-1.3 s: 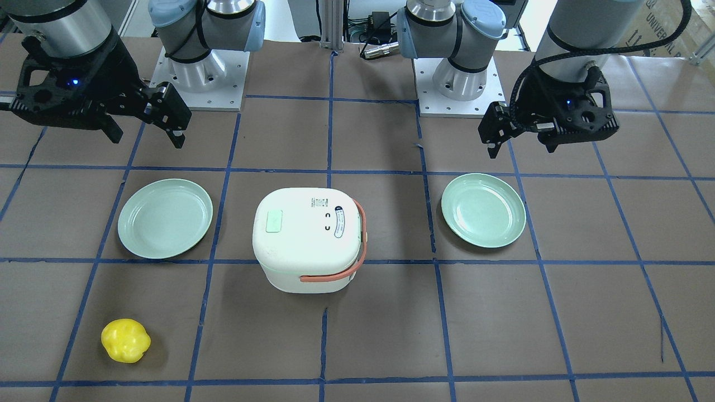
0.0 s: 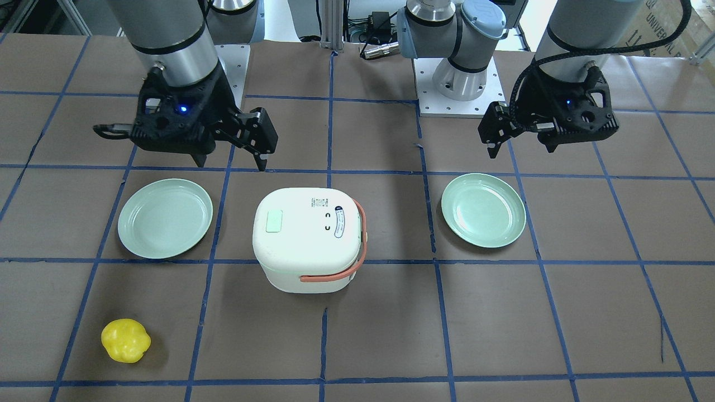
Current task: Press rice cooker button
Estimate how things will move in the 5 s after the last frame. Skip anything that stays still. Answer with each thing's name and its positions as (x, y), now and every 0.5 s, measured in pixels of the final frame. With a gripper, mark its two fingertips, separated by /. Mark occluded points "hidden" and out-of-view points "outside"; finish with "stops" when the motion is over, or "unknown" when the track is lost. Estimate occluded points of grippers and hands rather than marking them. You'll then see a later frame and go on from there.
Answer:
robot's right gripper: (258, 166)/(202, 162) (280, 193)/(253, 192) (273, 205)/(273, 205) (273, 211)/(273, 211) (273, 216)/(273, 216) (273, 219)/(273, 219) (273, 224)/(273, 224) (268, 181)/(258, 180) (232, 148)/(179, 146) (174, 130)/(109, 128) (175, 129)/(113, 127)

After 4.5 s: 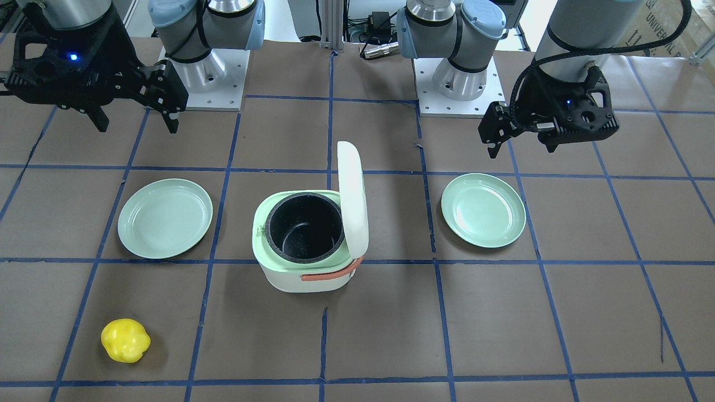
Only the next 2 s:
robot's right gripper: (174, 130)/(110, 128) (174, 129)/(113, 127) (177, 130)/(116, 128) (181, 129)/(121, 128) (185, 130)/(126, 130)

